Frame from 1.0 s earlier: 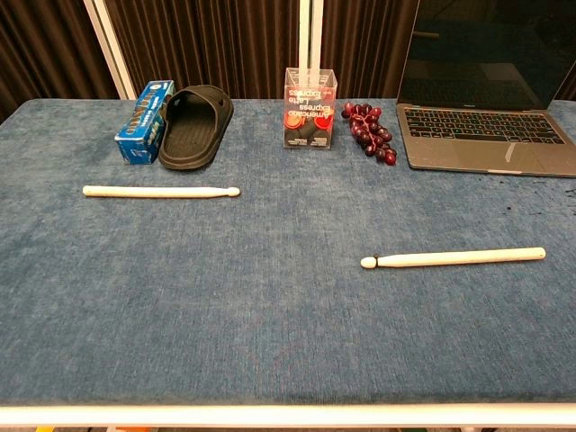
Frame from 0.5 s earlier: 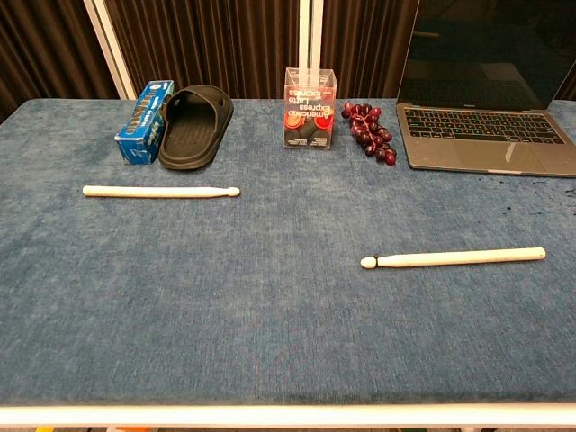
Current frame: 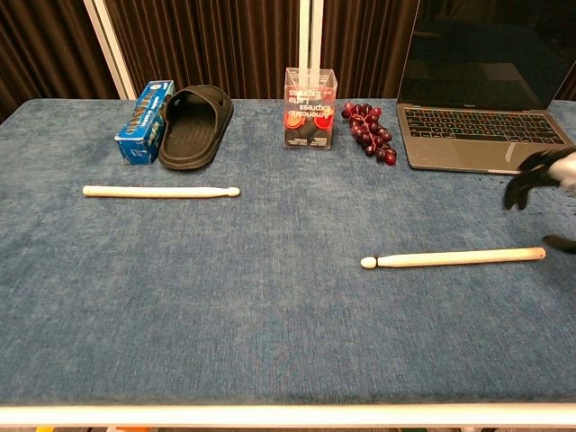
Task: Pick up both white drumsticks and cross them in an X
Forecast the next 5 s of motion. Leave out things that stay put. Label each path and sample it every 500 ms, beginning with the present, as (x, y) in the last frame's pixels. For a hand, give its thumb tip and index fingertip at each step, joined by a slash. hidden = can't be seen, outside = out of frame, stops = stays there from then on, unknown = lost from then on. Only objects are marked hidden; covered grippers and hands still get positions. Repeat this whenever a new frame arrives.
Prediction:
white drumstick with black band: (454, 258) (454, 258) (454, 258) (453, 259) (476, 183) (560, 34) (562, 53) (563, 65) (564, 74) (566, 91) (553, 123)
plain white drumstick: (161, 192) (161, 192) (161, 192) (161, 192) (161, 192) (161, 192) (161, 192) (161, 192) (164, 183) (169, 161) (174, 146)
left robot hand: outside outside outside outside outside (77, 195)/(103, 157) (104, 194)/(119, 173) (106, 197)/(115, 182) (110, 199)/(116, 184) (118, 192)/(119, 177) (120, 196)/(121, 178)
right robot hand: (545, 239)/(521, 207) (515, 266)/(501, 239) (517, 266)/(512, 245) (511, 264)/(516, 247) (539, 203)/(541, 182) outside outside outside outside outside outside

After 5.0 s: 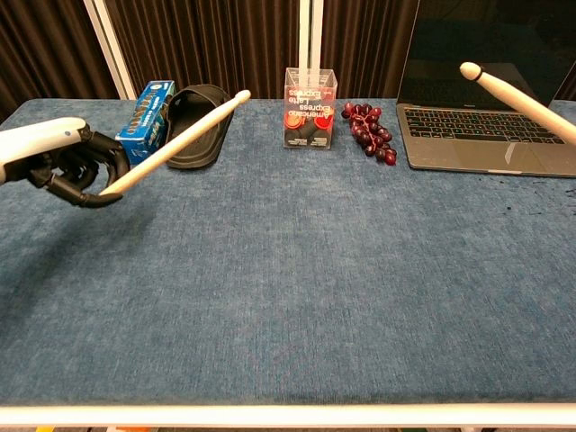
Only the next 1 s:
white drumstick with black band: (553, 123) (412, 110) (293, 117)
plain white drumstick: (174, 146) (252, 101) (322, 93)
left robot hand: (120, 196)/(121, 178) (188, 173)/(188, 154) (248, 170)/(251, 149)
right robot hand: outside (473, 179)/(471, 158) (370, 186)/(364, 166)

